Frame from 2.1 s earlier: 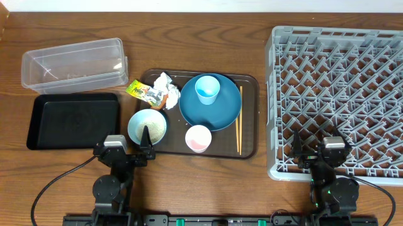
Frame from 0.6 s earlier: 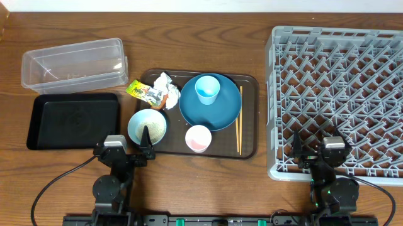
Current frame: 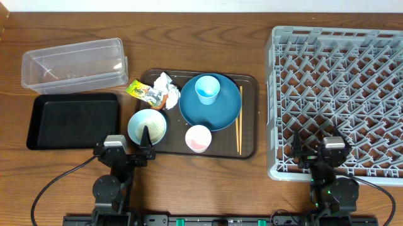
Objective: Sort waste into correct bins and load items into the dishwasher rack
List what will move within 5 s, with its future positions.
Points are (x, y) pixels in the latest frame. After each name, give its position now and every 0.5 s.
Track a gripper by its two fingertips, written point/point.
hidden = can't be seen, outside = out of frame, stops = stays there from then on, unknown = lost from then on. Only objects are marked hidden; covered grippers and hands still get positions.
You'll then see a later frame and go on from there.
yellow snack wrapper: (145, 93) (145, 93) (145, 93) (146, 92) (150, 91) (153, 89) (150, 77) (116, 36) (85, 46) (86, 63) (87, 70)
robot's left gripper: (114, 129)/(146, 128) (114, 129)/(146, 128) (112, 128)/(145, 126) (118, 133)/(152, 129) (127, 96)/(158, 89) (144, 103)/(159, 98) (150, 98)/(150, 98) (110, 55)/(111, 55) (79, 61)/(98, 50) (133, 81)/(153, 76) (161, 91)/(177, 87)
robot's right gripper: (296, 129)/(332, 128) (297, 129)/(333, 127) (301, 129)/(338, 129) (302, 125)/(340, 125) (299, 122)/(336, 121) (299, 122)/(336, 122) (299, 122)/(336, 122) (299, 124)/(336, 124) (299, 125)/(336, 125) stops

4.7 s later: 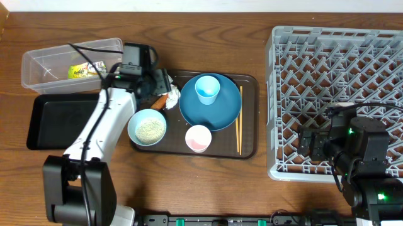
yellow snack wrapper: (87, 70) (87, 70) (87, 70) (86, 70) (82, 70) (78, 71) (75, 71) (75, 71) (74, 71) (72, 72) (70, 73)
crumpled white tissue: (172, 96) (171, 97) (168, 96) (164, 94) hidden hidden hidden (111, 67) (111, 67) hidden hidden
robot's left gripper: (149, 85)/(167, 81) (167, 96)/(181, 93) (175, 95)/(176, 95) (156, 69)/(156, 68) (98, 51)/(99, 50) (103, 58)/(116, 51) (155, 72)/(169, 70) (163, 82)/(164, 82) (134, 49)/(134, 49) (85, 55)/(86, 54) (89, 54)/(103, 48)

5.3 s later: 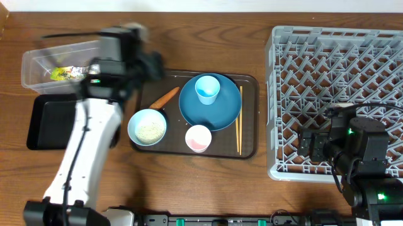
light blue cup: (207, 90) (207, 90) (207, 91) (211, 91) (220, 84) (234, 93) (243, 100) (249, 104) (249, 102) (249, 101) (249, 95)
robot's left gripper: (154, 66)/(170, 65) (189, 90)/(204, 91) (194, 94)/(204, 94) (195, 96)/(196, 96) (209, 85)/(209, 85) (224, 95)/(224, 95) (238, 107)/(238, 107) (238, 106)/(238, 106) (239, 104)/(239, 104) (239, 104)/(239, 103) (220, 105)/(228, 101)
robot's right gripper: (299, 128)/(335, 128) (298, 129)/(335, 128) (298, 129)/(335, 129) (299, 128)/(335, 128) (262, 105)/(287, 89) (249, 119)/(252, 91) (250, 117)/(252, 93) (250, 117)/(252, 94) (250, 116)/(251, 95) (250, 114)/(252, 96) (250, 103)/(256, 91)

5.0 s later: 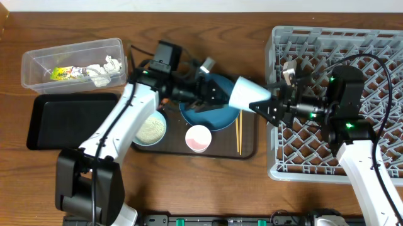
light blue cup: (249, 95) (275, 95) hidden hidden (399, 126) (394, 126) (392, 127) (392, 127) hidden hidden hidden
pink cup: (198, 139) (198, 139) (198, 139) (198, 139) (198, 139) (198, 139) (198, 139) (198, 139) (197, 139) (199, 134) (210, 110)
robot's left gripper: (220, 105)/(228, 101) (153, 104)/(165, 101) (136, 103)/(149, 101) (134, 104)/(148, 102) (134, 107)/(148, 104) (134, 107)/(148, 104) (133, 108)/(149, 105) (149, 113)/(165, 111) (177, 133)/(192, 134) (186, 143)/(187, 143) (190, 109)/(190, 109)
robot's right gripper: (250, 103)/(256, 91) (277, 101)/(294, 100) (362, 109)/(388, 118) (399, 120)/outside outside (398, 117)/outside (392, 110)/outside (329, 93)/(357, 102) (304, 98)/(332, 101) (304, 97)/(332, 100) (274, 94)/(297, 88)

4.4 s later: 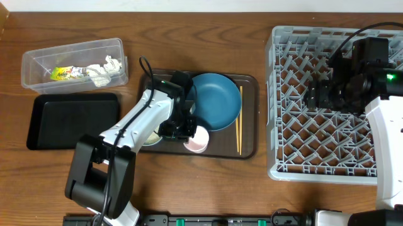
pink cup: (196, 139) (207, 115) (219, 90) (224, 89) (230, 90) (230, 91) (232, 92) (311, 72) (386, 90) (400, 98) (394, 98)
robot's left gripper: (186, 142)/(188, 142) (185, 123)/(185, 123) (210, 94)/(210, 94) (217, 93)/(217, 93) (222, 94)/(222, 94) (222, 94)/(222, 94) (212, 99)/(218, 96) (152, 110)/(166, 108) (133, 108)/(149, 106) stops
robot's right gripper: (304, 98)/(332, 101) (283, 92)/(309, 89) (257, 98)/(266, 80) (246, 102)/(246, 78) (240, 105)/(239, 82) (236, 103)/(235, 88) (238, 102)/(242, 90) (316, 75)/(334, 75) (401, 87)/outside outside outside

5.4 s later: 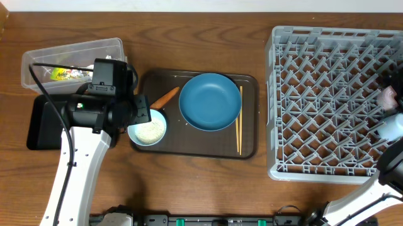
dark blue plate: (210, 102) (210, 102) (210, 102) (210, 102) (210, 102) (210, 102) (209, 94) (205, 92) (230, 62) hidden hidden
robot's left gripper: (132, 111)/(148, 109) (130, 114)/(151, 111) (126, 118)/(153, 114) (93, 130)/(122, 115) (92, 132)/(120, 115) stops
robot's right gripper: (384, 83)/(401, 107) (395, 73)/outside (313, 65)/(340, 74) (223, 78)/(251, 72) (225, 86)/(246, 84) (230, 87)/(245, 86) (234, 94)/(239, 93) (233, 91)/(233, 91) (267, 56)/(267, 56) (372, 27)/(372, 27) outside

